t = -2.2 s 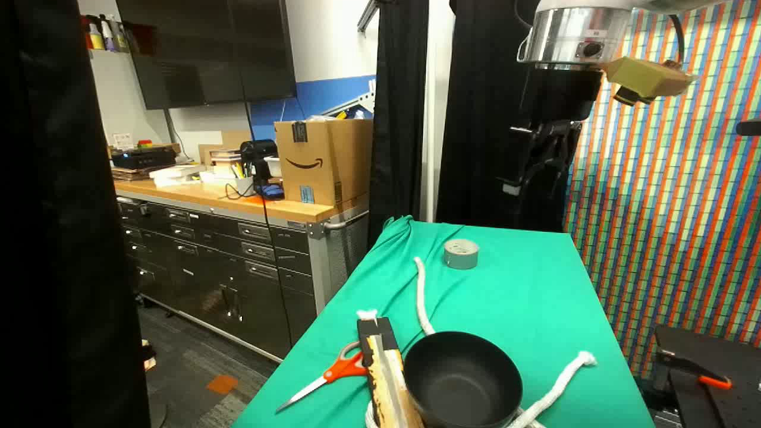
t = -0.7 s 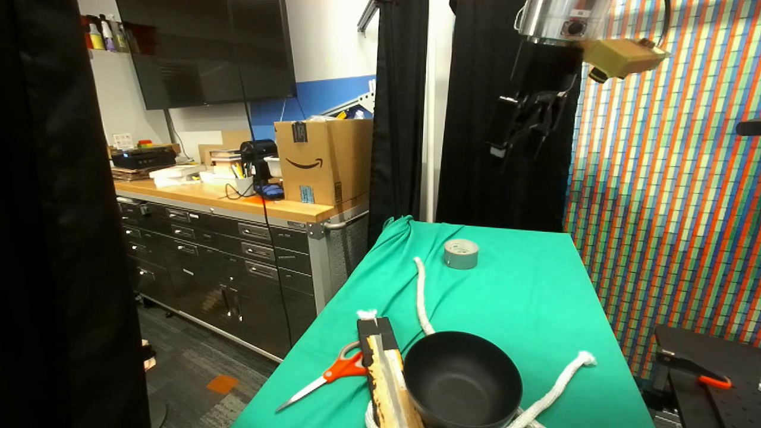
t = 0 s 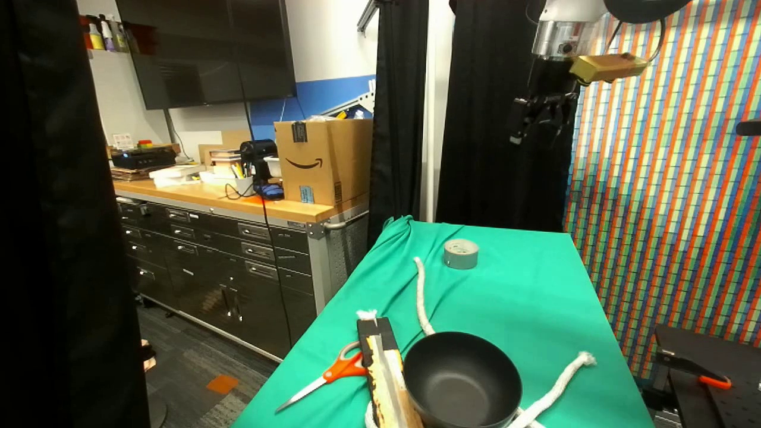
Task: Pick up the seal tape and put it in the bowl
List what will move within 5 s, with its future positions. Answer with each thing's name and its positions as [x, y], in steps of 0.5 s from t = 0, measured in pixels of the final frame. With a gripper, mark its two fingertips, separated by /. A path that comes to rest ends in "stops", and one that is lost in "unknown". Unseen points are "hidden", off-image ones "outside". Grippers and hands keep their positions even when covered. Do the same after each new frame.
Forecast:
gripper: [546, 146]/[517, 155] [561, 157]/[532, 165] [548, 167]/[519, 176] [526, 191]/[494, 193] [511, 204]/[480, 204] [502, 220]/[472, 220] [502, 234]/[472, 235] [503, 245]/[473, 247] [498, 248]/[468, 249] [491, 254]/[468, 254] [481, 258]/[475, 258]

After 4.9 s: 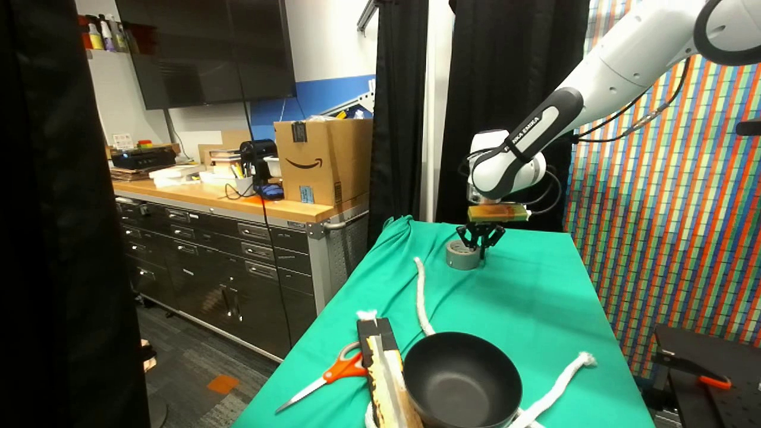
gray duct tape roll: [464, 254] [463, 252] [460, 218] [463, 204] [473, 215] [491, 273] [490, 327] [456, 362] [430, 346] [435, 358] [440, 371]
gripper: [482, 258]/[475, 258] [479, 256]/[475, 256] [475, 221]/[470, 221] [480, 192]/[475, 193] [485, 208]/[481, 210] [508, 264]/[505, 269] [503, 310]/[499, 316] [475, 344]/[470, 350] [451, 335]/[445, 339] [448, 328]/[438, 334] [451, 326]/[435, 336]

